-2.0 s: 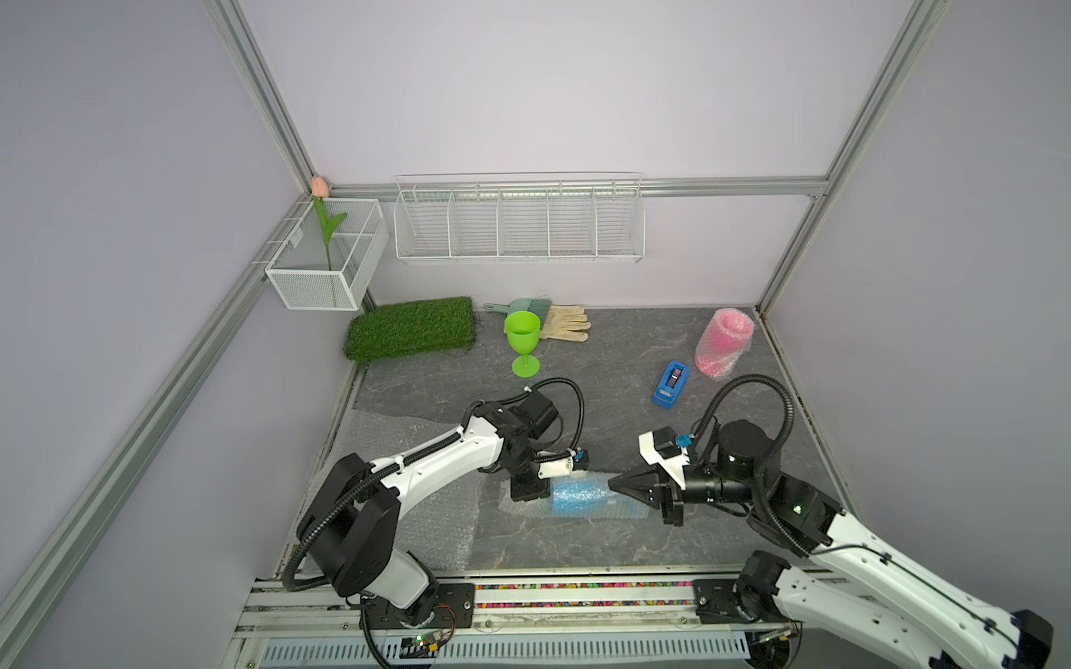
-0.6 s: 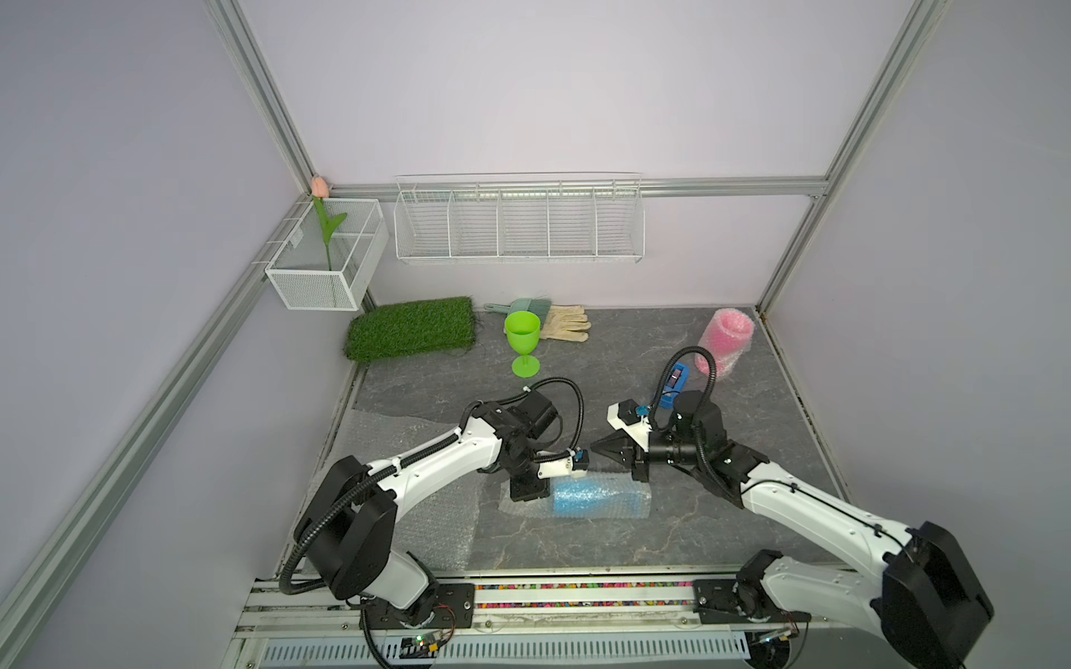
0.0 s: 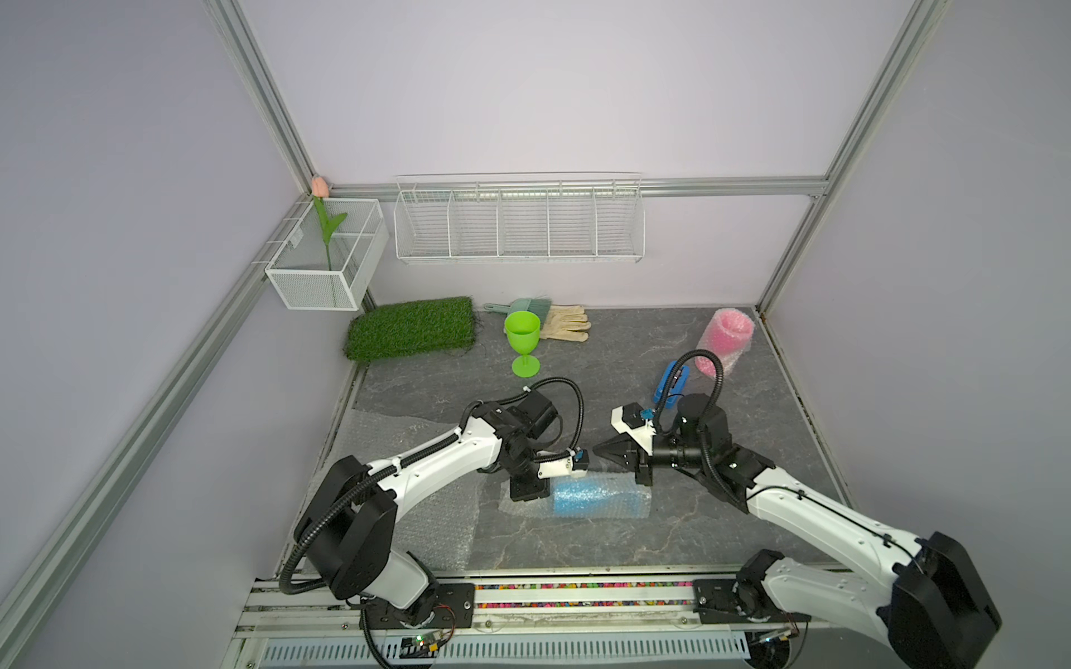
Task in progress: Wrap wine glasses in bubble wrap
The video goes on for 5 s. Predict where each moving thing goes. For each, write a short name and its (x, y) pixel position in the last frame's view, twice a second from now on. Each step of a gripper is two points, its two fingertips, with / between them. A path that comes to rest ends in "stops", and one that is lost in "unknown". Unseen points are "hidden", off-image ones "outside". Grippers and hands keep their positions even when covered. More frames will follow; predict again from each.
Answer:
robot's right gripper: (593, 452)/(593, 451) (599, 487)/(599, 485) (598, 501)/(598, 500) (598, 490)/(598, 488) (594, 452)/(594, 451) (582, 434)/(582, 433) (592, 456)/(593, 455) (605, 474)/(610, 470) (621, 470)/(641, 461) (593, 508)/(606, 486) (596, 507)/(600, 499)

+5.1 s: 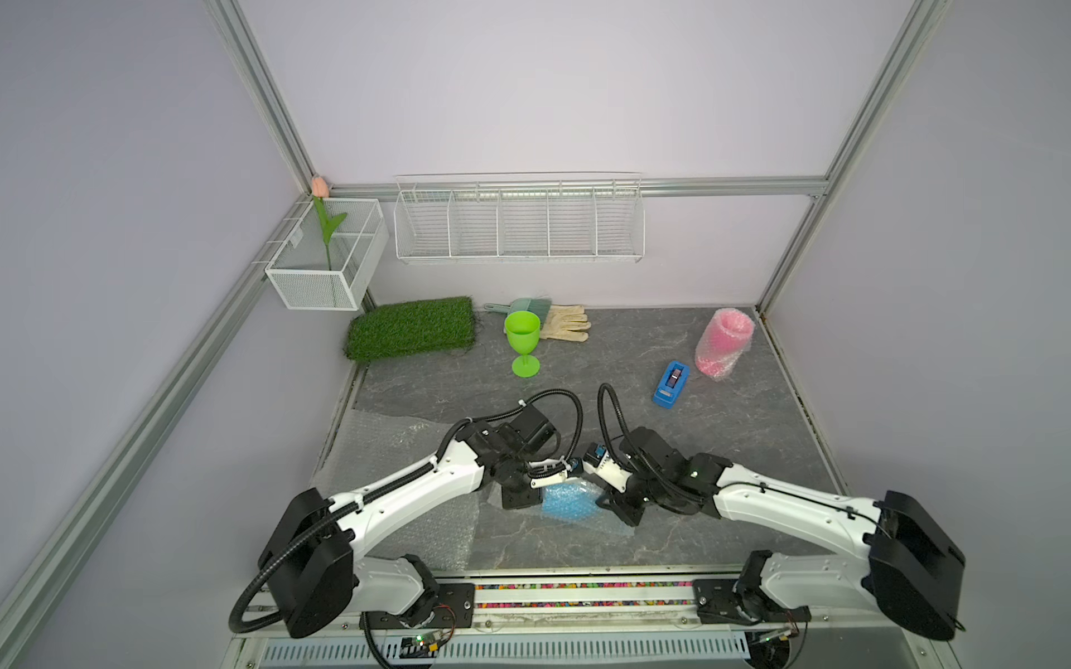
blue wine glass in bubble wrap: (574, 500) (570, 493) (566, 486) (566, 488) (560, 479) stops
robot's left gripper: (534, 489)/(535, 492) (506, 429)/(527, 473) (487, 431)/(513, 487) (503, 479)/(506, 492) (512, 463)/(513, 464) (537, 453)/(537, 454) (554, 464)/(554, 465) (560, 481)/(560, 481) (551, 444)/(559, 464) (564, 447)/(568, 458) (572, 469)/(572, 469)
robot's right gripper: (598, 504)/(600, 500) (618, 472)/(619, 470) (617, 488)/(617, 487) (616, 497)/(616, 495) (589, 487)/(590, 484) (568, 488)/(568, 486) stops

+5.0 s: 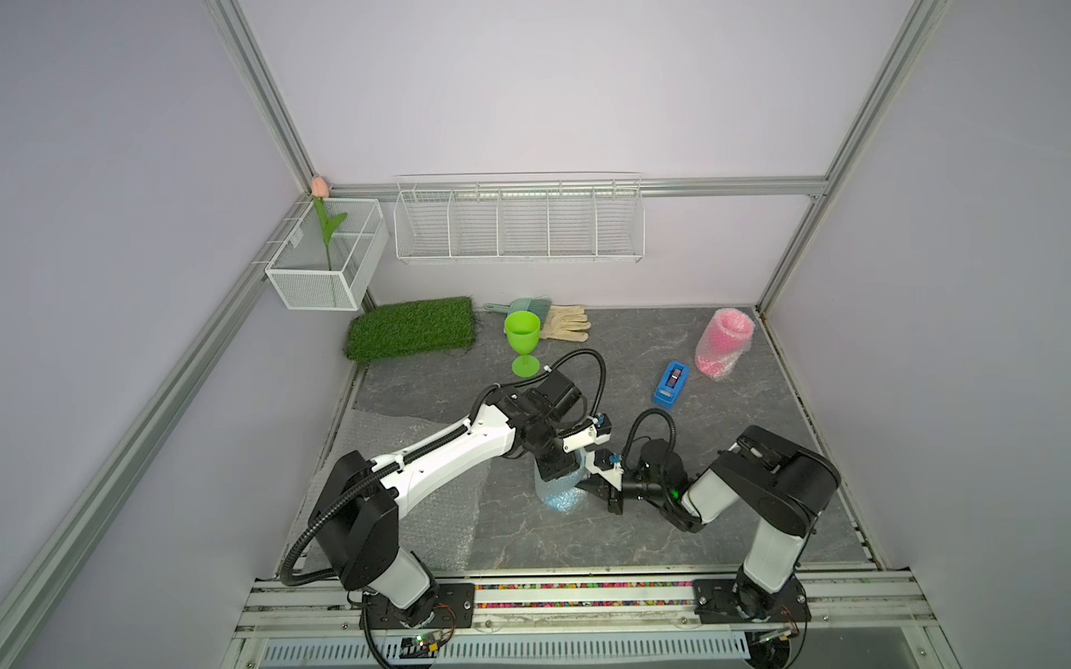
blue wine glass in bubble wrap: (561, 475) (559, 475) (563, 473) (564, 472) (566, 471) (568, 469) (575, 461) (597, 424) (618, 386) (632, 352) (629, 348)
robot's left gripper: (572, 469)/(572, 469) (567, 462)/(571, 472) (547, 431)/(557, 439) (545, 449)/(546, 450) (544, 447)/(545, 447) (545, 444)/(546, 445) (547, 443)/(548, 444) (534, 425)/(555, 428) (466, 413)/(511, 416) (464, 417)/(509, 421) (476, 428)/(510, 431)
robot's right gripper: (573, 483)/(573, 482) (574, 482)/(574, 481) (575, 481)/(575, 480) (575, 481)/(577, 475) (591, 456)/(599, 439) (590, 435)/(604, 432) (580, 441)/(590, 441) (595, 427)/(597, 427) (645, 362)/(647, 362) (650, 327)/(651, 327) (644, 325)/(659, 325)

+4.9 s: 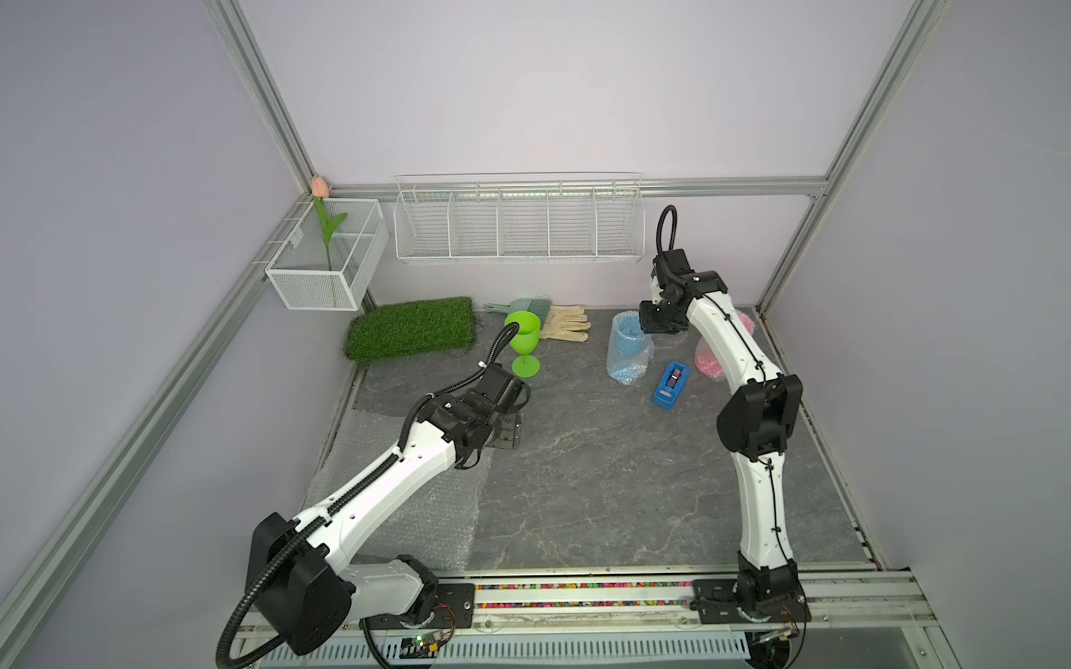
clear bubble wrap sheet: (407, 490) (407, 490) (408, 489) (430, 482) (488, 469) (562, 465) (567, 468) (567, 468) (571, 472) (574, 475) (577, 478)
robot's left gripper: (475, 425)/(511, 428) (473, 445)/(500, 445) (476, 477)/(494, 475) (495, 470)/(496, 470) (554, 442)/(555, 442) (620, 437)/(629, 432) (544, 413)/(562, 405) (470, 449)/(491, 443) (486, 464)/(488, 463) (486, 477)/(490, 475) (474, 425)/(511, 415)
robot's right gripper: (644, 327)/(658, 327) (650, 308)/(668, 308) (664, 317)/(684, 317) (668, 338)/(688, 339) (664, 358)/(683, 359) (657, 383)/(675, 383) (653, 429)/(674, 430) (649, 471)/(665, 473) (655, 471)/(656, 472) (658, 465)/(664, 465) (659, 451)/(677, 450)

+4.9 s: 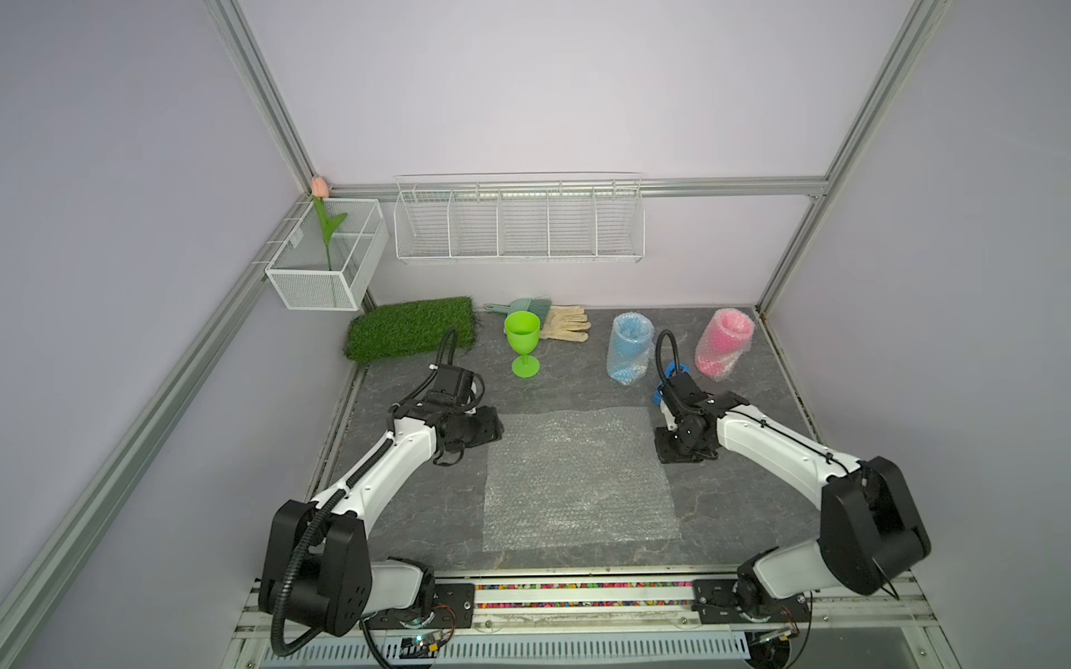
green wine glass: (524, 341) (524, 341) (524, 341) (525, 340) (525, 338) (522, 335) (519, 356) (517, 415) (517, 455) stops
robot's left gripper: (475, 437)/(502, 428) (488, 374)/(526, 368) (502, 348)/(538, 342) (507, 343)/(542, 339) (511, 330)/(544, 326) (513, 334)/(542, 332) (505, 331)/(534, 328) (499, 409)/(529, 403) (506, 474)/(535, 467) (492, 464)/(534, 457) (498, 454)/(534, 446)
robot's right gripper: (660, 455)/(677, 455) (658, 440)/(676, 439) (658, 436)/(677, 435) (659, 437)/(678, 436) (659, 439)/(678, 438) (658, 437)/(677, 436) (658, 435)/(677, 433) (650, 434)/(669, 433) stops

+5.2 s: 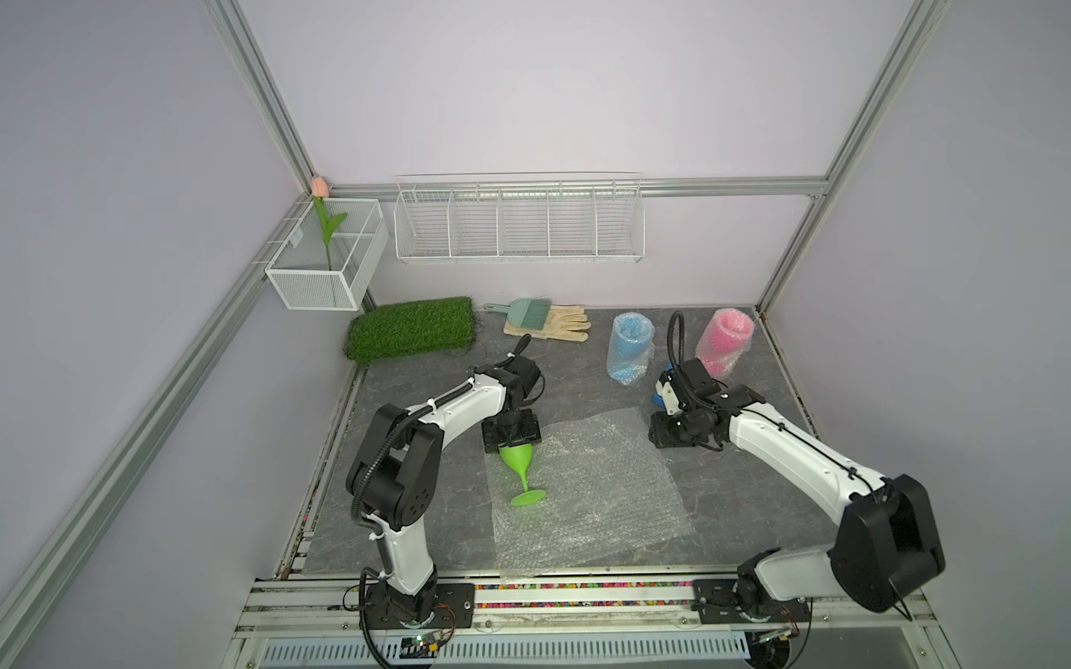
green wine glass: (519, 462) (525, 468) (527, 507) (528, 492) (528, 478) (529, 463) (530, 462) (530, 460) (544, 464) (562, 469) (574, 472)
clear bubble wrap sheet: (582, 485) (582, 485) (582, 485) (583, 479) (585, 473) (586, 467) (586, 465) (586, 464) (595, 464) (607, 466) (614, 467)
robot's left gripper: (501, 451)/(532, 444) (506, 455)/(537, 448) (508, 493)/(539, 485) (514, 457)/(547, 455) (506, 433)/(546, 429) (485, 474)/(508, 466) (497, 469)/(500, 468) (505, 455)/(505, 455) (532, 444)/(532, 444) (573, 444)/(573, 444) (589, 446)/(590, 446)
robot's right gripper: (651, 437)/(669, 436) (653, 438)/(672, 436) (653, 438)/(672, 436) (655, 438)/(674, 436) (633, 429)/(652, 429) (580, 438)/(595, 438) (566, 447)/(581, 447) (564, 445)/(579, 445) (570, 453)/(580, 453) (578, 455)/(587, 455) (598, 432)/(609, 435)

